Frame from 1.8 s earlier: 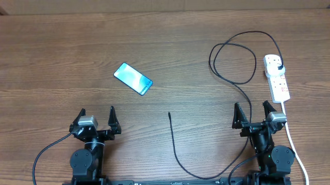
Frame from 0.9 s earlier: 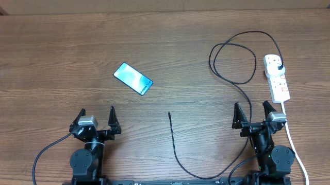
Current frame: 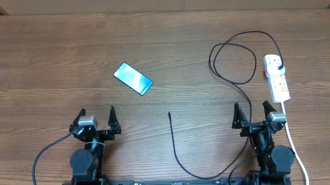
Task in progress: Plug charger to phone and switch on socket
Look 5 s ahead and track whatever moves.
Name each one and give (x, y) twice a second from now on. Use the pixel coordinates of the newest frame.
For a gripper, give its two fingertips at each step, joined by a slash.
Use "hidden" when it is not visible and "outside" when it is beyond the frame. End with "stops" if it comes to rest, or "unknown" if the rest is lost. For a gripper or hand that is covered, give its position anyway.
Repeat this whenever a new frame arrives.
robot's left gripper: (85, 110)/(112, 107) (85, 110)/(112, 107) (85, 110)/(112, 107) (85, 110)/(112, 107) (85, 110)/(112, 107) (85, 110)/(112, 107) (79, 108)/(108, 105) (82, 94)/(111, 91) (90, 90)/(117, 87) (92, 92)/(118, 88) (92, 92)/(118, 89)

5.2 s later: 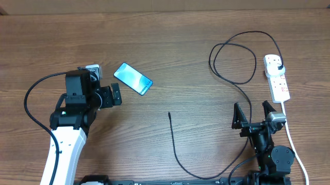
robot's left gripper: (92, 93)/(118, 89) (93, 96)/(119, 91) (98, 78)/(121, 69) (101, 80)/(123, 69) (105, 80)/(127, 65) (110, 75)/(131, 59) (121, 83)/(141, 69) (124, 82)/(142, 67) (117, 82)/(133, 65) (123, 87)/(139, 71) (123, 84)/(139, 68)

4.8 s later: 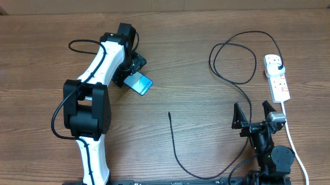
robot's left gripper: (123, 84)/(139, 68) (123, 84)/(138, 68) (123, 86)/(138, 70) (123, 87)/(138, 71) (123, 87)/(137, 71) (124, 87)/(138, 71) (124, 88)/(138, 72) (124, 88)/(138, 71) (125, 88)/(138, 72) (125, 89)/(139, 72) (127, 88)/(137, 75)

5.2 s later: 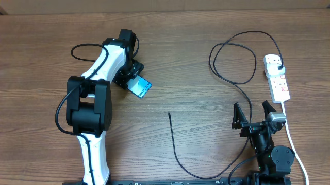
smartphone with blue screen: (133, 81) (133, 81) (134, 80) (136, 79) (150, 71) (163, 67) (170, 65) (173, 62) (172, 60) (167, 56) (164, 55)
robot's left gripper: (127, 88)/(137, 75) (127, 88)/(137, 75) (127, 87)/(137, 75) (130, 84)/(140, 72) (143, 75)/(154, 61) (161, 73)/(169, 57) (168, 71)/(174, 53) (172, 67)/(177, 48) (168, 64)/(172, 44) (166, 62)/(169, 42) (163, 61)/(166, 41)

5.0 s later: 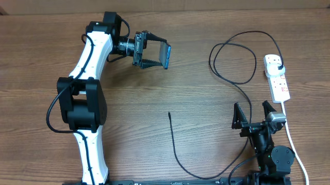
smartphone with blue screen: (164, 55) (164, 55) (164, 55) (164, 55) (163, 58) (156, 67) (146, 80) (147, 83) stops
robot's left gripper: (163, 61)/(166, 41) (163, 61)/(166, 41) (163, 61)/(166, 41) (163, 61)/(166, 41) (163, 61)/(166, 42) (151, 73)/(159, 57) (139, 85)/(151, 73) (140, 87)/(153, 75) stops
robot's right gripper: (237, 104)/(263, 102) (237, 104)/(263, 102) (237, 104)/(263, 102) (237, 104)/(263, 102) (237, 104)/(263, 102) (237, 104)/(263, 102) (237, 104)/(263, 102) (237, 104)/(263, 102) (238, 103)/(265, 100) (237, 98)/(264, 95) (223, 79)/(244, 80)

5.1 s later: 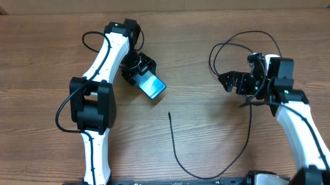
smartphone with blue screen: (147, 82) (150, 80) (152, 79) (155, 77) (163, 77) (175, 77) (179, 78) (180, 78) (181, 78) stops
robot's left gripper: (141, 87)/(153, 75) (144, 85)/(155, 72) (147, 85)/(156, 71) (150, 84)/(158, 69) (162, 84)/(170, 69) (176, 84)/(184, 68) (179, 85)/(188, 69) (180, 85)/(188, 69) stops
robot's right gripper: (218, 77)/(237, 78) (210, 72)/(221, 76) (213, 62)/(220, 74) (183, 71)/(194, 83) (172, 77)/(186, 86) (174, 77)/(187, 85) (178, 78)/(188, 84) (180, 78)/(188, 83) (181, 78)/(188, 83) (183, 78)/(187, 81) (185, 79)/(187, 80)

